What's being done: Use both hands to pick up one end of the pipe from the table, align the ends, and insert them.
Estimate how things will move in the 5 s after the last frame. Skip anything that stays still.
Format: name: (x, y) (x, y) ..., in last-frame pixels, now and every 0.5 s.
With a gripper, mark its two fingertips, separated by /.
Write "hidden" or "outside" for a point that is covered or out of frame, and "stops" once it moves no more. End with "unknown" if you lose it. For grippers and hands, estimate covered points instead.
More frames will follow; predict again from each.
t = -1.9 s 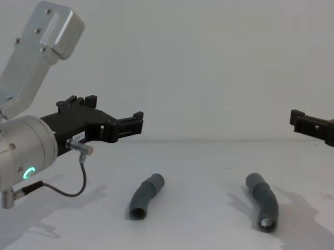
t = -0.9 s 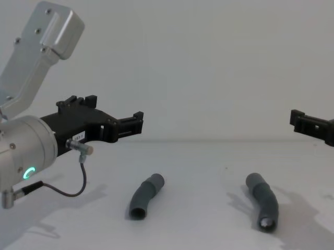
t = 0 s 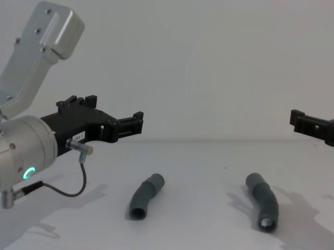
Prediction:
gray hose with open socket: (265, 200) (265, 200) (265, 200) (265, 200) (265, 200) (265, 200) (265, 200) (265, 200) (265, 200) (264, 200) (272, 181)
right gripper: (294, 118)/(333, 107) (294, 118)/(333, 107) (299, 138)/(333, 129) (285, 168)/(333, 160) (266, 178)/(314, 168) (259, 186)/(305, 176) (252, 194)/(296, 183) (244, 202)/(287, 190) (250, 200)/(277, 193) (255, 199)/(271, 194) (263, 181)/(277, 175)

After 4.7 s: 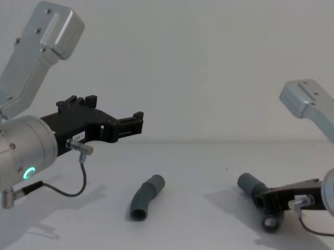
gray hose with open socket: (264, 199) (277, 169) (291, 139) (289, 129) (288, 118) (291, 131) (296, 146) (297, 149) (295, 148) (290, 149) (286, 149)
right gripper: (256, 199)/(270, 194) (267, 168)/(282, 162) (278, 137)/(293, 130) (276, 129)/(288, 118) (274, 121)/(282, 106) (280, 137)/(283, 118) (287, 155)/(287, 133) (291, 159)/(288, 136) (288, 158)/(285, 136) (283, 158)/(280, 137) (279, 158)/(276, 137)

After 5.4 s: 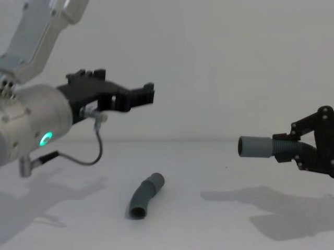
left gripper: (101, 76)/(150, 92) (125, 68)/(179, 76) (143, 76)/(198, 81) (148, 94)/(203, 102) (145, 111)/(198, 120) (141, 126)/(192, 136) (136, 142)/(186, 152) (133, 157)/(182, 169) (132, 165)/(180, 179) (130, 172)/(177, 187) (129, 176)/(173, 191)

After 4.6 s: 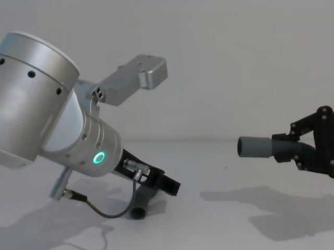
gray hose with white connector: (146, 194) (146, 194) (146, 194) (148, 195) (151, 196) (163, 164) (165, 141) (164, 122) (162, 103) (150, 114) (137, 125)
left gripper: (129, 173)/(176, 189) (129, 177)/(172, 191) (136, 182)/(166, 193) (147, 187)/(162, 192) (150, 188)/(165, 193) (162, 158)/(176, 163) (163, 135)/(177, 142) (162, 116)/(174, 124) (161, 97)/(172, 106) (148, 108)/(157, 117) (136, 119)/(141, 129)

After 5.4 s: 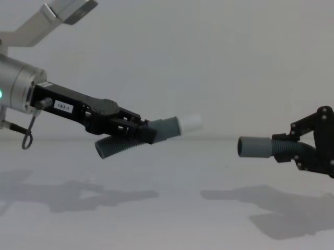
gray hose with white connector: (149, 133) (160, 138) (170, 141) (177, 142) stops
gray hose with open socket: (284, 149) (284, 149) (284, 149) (284, 149) (284, 149) (284, 149) (284, 149) (284, 146) (283, 135) (283, 123) (281, 117)
left gripper: (147, 127)/(152, 136) (158, 132)/(164, 141) (168, 135)/(174, 144) (175, 136)/(180, 145) stops
right gripper: (277, 158)/(274, 137) (277, 158)/(274, 137) (277, 158)/(274, 137) (277, 158)/(274, 137) (277, 158)/(274, 137) (277, 158)/(274, 137) (277, 158)/(274, 137) (277, 155)/(273, 135) (277, 144)/(273, 124) (277, 132)/(273, 112) (276, 125)/(271, 106)

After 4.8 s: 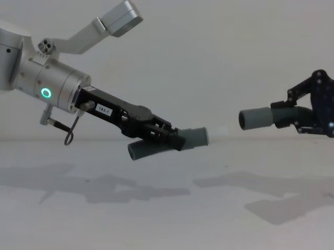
gray hose with open socket: (283, 116) (279, 117) (275, 119) (273, 121) (271, 121) (269, 121) (269, 121) (267, 123) (263, 127) (262, 129) (266, 130)
right gripper: (277, 124)/(273, 106) (273, 126)/(268, 107) (270, 128)/(264, 109) (268, 130)/(263, 112) (266, 131)/(261, 112) (264, 130)/(259, 111) (264, 131)/(258, 111) (263, 132)/(257, 113) (260, 136)/(254, 117) (259, 138)/(253, 118) (264, 140)/(257, 120)

